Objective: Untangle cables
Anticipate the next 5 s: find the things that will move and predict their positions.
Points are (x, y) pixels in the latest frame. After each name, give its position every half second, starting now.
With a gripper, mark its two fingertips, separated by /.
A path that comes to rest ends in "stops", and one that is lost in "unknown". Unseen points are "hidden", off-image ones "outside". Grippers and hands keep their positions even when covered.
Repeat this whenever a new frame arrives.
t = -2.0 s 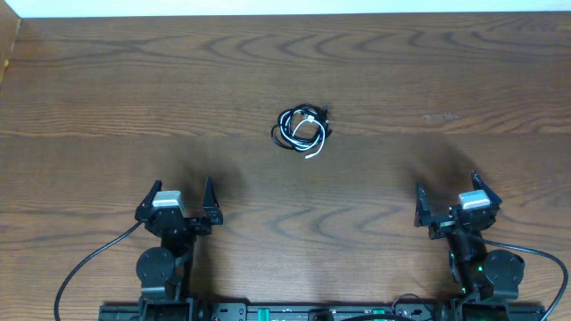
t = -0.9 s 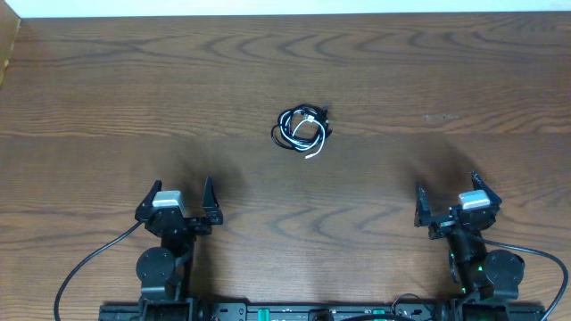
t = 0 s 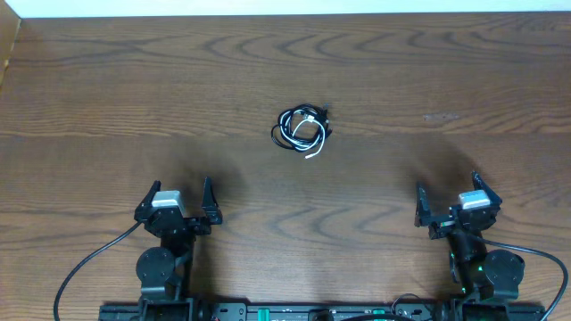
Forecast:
white cable: (303, 132) (303, 132) (303, 132) (303, 132) (303, 132) (303, 132) (302, 132) (307, 133) (316, 124) (318, 105) (306, 91)
thick black cable: (305, 126) (305, 126) (305, 126) (305, 126) (305, 126) (305, 126) (304, 126) (310, 125) (321, 114) (325, 95) (312, 82)
thin black cable: (298, 130) (298, 130) (298, 130) (298, 130) (298, 130) (298, 130) (297, 130) (302, 130) (314, 118) (320, 97) (307, 86)
robot's left gripper: (161, 183)/(208, 180) (162, 177)/(209, 176) (182, 145)/(229, 153) (238, 113)/(279, 118) (262, 122)/(300, 124) (281, 133)/(298, 125) (281, 135)/(291, 130) (285, 135)/(287, 134) (313, 98)/(315, 98) (319, 89)/(320, 90) (278, 66)/(279, 65)
robot's right gripper: (418, 184)/(468, 173) (422, 177)/(477, 165) (430, 133)/(489, 115) (411, 87)/(457, 69) (394, 77)/(430, 61) (398, 82)/(435, 78) (401, 82)/(438, 82) (400, 83)/(437, 83) (382, 75)/(411, 69) (358, 87)/(378, 78) (332, 94)/(352, 81)

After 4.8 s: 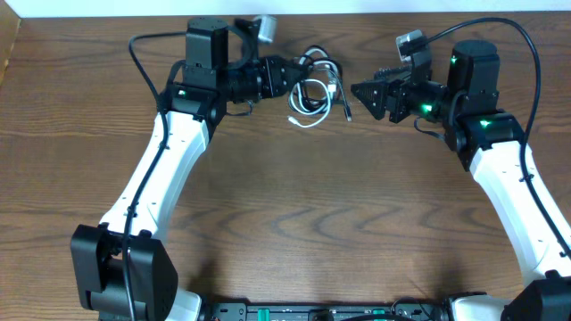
white cable: (312, 93) (297, 88) (287, 95) (299, 96) (331, 96) (400, 105) (368, 98) (366, 124) (372, 139) (373, 139) (366, 142)
thick black cable: (319, 81) (300, 84) (289, 92) (288, 99) (313, 103) (395, 102) (350, 109) (352, 126) (362, 134) (363, 135) (354, 140)
thin black cable: (315, 85) (296, 88) (286, 95) (283, 103) (305, 109) (390, 101) (347, 111) (341, 128) (348, 136) (349, 137) (342, 142)
robot's left gripper: (303, 70)/(304, 69) (271, 66)/(271, 64) (275, 78)/(275, 76) (254, 109)/(254, 107) (261, 110)/(263, 109) (252, 114)/(253, 114) (250, 106)/(265, 101) (262, 110)/(279, 103) (324, 107)/(340, 104) (344, 132)/(356, 131) (350, 143)/(351, 143)
robot's right gripper: (351, 88)/(371, 77) (300, 107)/(321, 90) (288, 103)/(301, 88) (322, 74)/(322, 74) (391, 76)/(391, 76) (434, 95)/(434, 95) (384, 72)/(384, 72) (404, 127)/(427, 137) (414, 111)/(440, 120) (414, 111)/(440, 120) (405, 111)/(431, 118)

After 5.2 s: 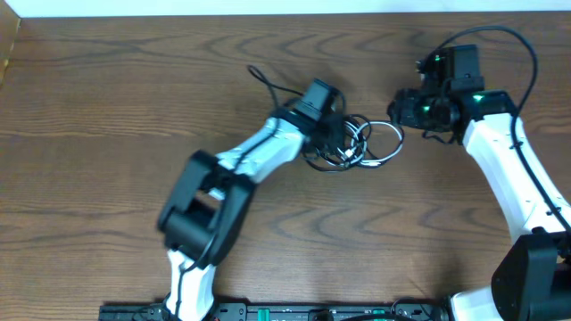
white cable: (361, 144) (319, 136) (300, 133) (302, 119) (298, 119) (290, 102) (282, 98) (293, 99) (255, 130) (276, 100) (271, 98)
thick black cable: (347, 143) (302, 146) (284, 143) (291, 129) (290, 128) (298, 103) (296, 95) (297, 96) (246, 159) (274, 135) (271, 132)
thin black cable: (335, 145) (302, 139) (285, 136) (290, 124) (288, 123) (286, 117) (276, 116) (280, 110) (242, 130) (268, 103) (263, 103)
robot's left gripper: (337, 138)/(338, 138) (328, 107)/(329, 106) (320, 101)/(321, 101) (303, 84)/(304, 83) (303, 84)/(304, 83) (258, 65)/(259, 65) (231, 62)/(232, 61) (251, 80)/(252, 79) (255, 75)/(255, 74) (255, 46)/(256, 45) (255, 45)/(256, 44)
robot's right gripper: (386, 107)/(409, 111) (340, 95)/(356, 94) (323, 115)/(329, 116) (331, 100)/(346, 100) (305, 96)/(317, 94) (351, 111)/(351, 111) (361, 100)/(361, 100) (369, 48)/(382, 49) (324, 96)/(349, 89) (304, 112)/(320, 99) (276, 110)/(286, 99)

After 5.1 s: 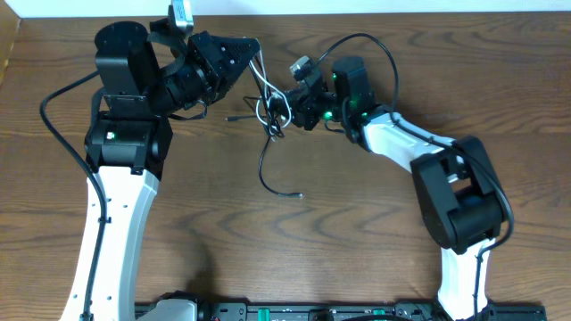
white cable: (270, 98) (277, 96) (290, 117) (303, 138) (310, 140) (311, 142) (311, 141) (306, 135) (300, 130) (294, 125) (291, 123)
thick black cable: (270, 132) (282, 133) (304, 141) (325, 149) (327, 150) (327, 149) (326, 139) (313, 114) (300, 90) (287, 70) (278, 72)
thin black cable: (262, 103) (269, 106) (275, 126) (281, 147) (285, 152) (286, 152) (287, 152) (282, 148) (277, 144) (273, 140) (271, 139)
robot's left gripper: (256, 45)/(256, 44) (244, 67)/(245, 66) (237, 115)/(254, 105) (286, 90)/(303, 89) (278, 103)/(294, 100) (306, 98)/(319, 106) (303, 71)/(304, 71) (296, 73)/(297, 73) outside outside outside
robot's right gripper: (275, 106)/(282, 99) (315, 102)/(315, 102) (334, 98)/(334, 98) (330, 100)/(330, 100) (337, 96)/(337, 96) (338, 98)/(338, 98) (345, 94)/(345, 94) (336, 100)/(363, 98) (322, 104)/(340, 96) (310, 102)/(326, 88) (307, 85)/(311, 81)

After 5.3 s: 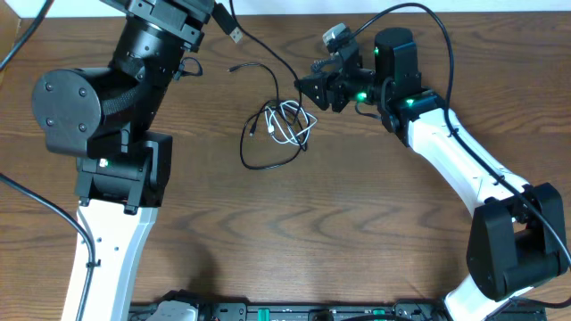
thick black cable: (272, 73) (272, 73) (276, 75) (334, 59) (400, 49) (449, 51) (498, 53) (539, 57) (518, 55) (511, 55) (511, 55)
thin black cable: (270, 139) (270, 139) (270, 139) (277, 135) (284, 132) stops
robot's left gripper: outside outside outside (234, 83)/(256, 64) (239, 97)/(265, 82) (239, 97)/(266, 86) (239, 97)/(266, 86) (239, 97)/(266, 86) (239, 97)/(266, 86) (259, 109)/(286, 100) (286, 126)/(303, 117)
robot's right gripper: (296, 84)/(310, 70) (301, 76)/(311, 59) (292, 82)/(292, 82) (390, 34)/(390, 34) outside outside outside (540, 15)/outside outside (454, 12)/(491, 19) (425, 22)/(462, 26)

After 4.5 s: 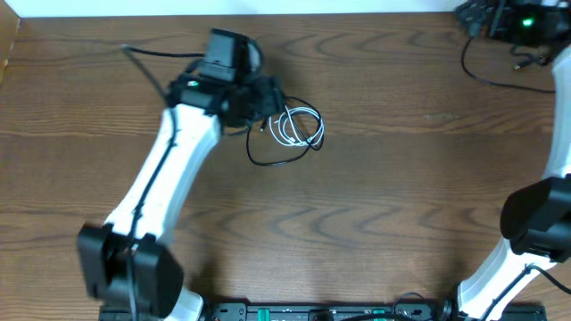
white cable: (295, 124) (295, 124) (300, 122) (304, 112) (309, 103) (286, 80) (272, 98) (267, 112) (268, 118) (274, 118) (286, 111)
thin black cable: (284, 132) (284, 132) (286, 126) (287, 111) (287, 96) (276, 87) (252, 94) (275, 125) (288, 139) (293, 141) (293, 141)
robot's left gripper: (259, 109)/(286, 100) (286, 126)/(303, 117) (309, 90)/(311, 89) (307, 47)/(309, 47) (308, 44)/(310, 44) (284, 32)/(285, 32) (204, 36)/(206, 36) (252, 56)/(253, 55) (271, 56)/(272, 55) (275, 58)/(276, 57) (271, 66)/(281, 54)
robot's right gripper: (454, 12)/(491, 19) (425, 22)/(462, 26) (401, 36)/(437, 38) (337, 65)/(367, 55) (311, 94)/(334, 88) (331, 101)/(357, 105) (405, 114)/(434, 120) (351, 92)/(377, 83) (295, 94)/(304, 63) (270, 69)/(280, 52) (302, 66)/(302, 66)

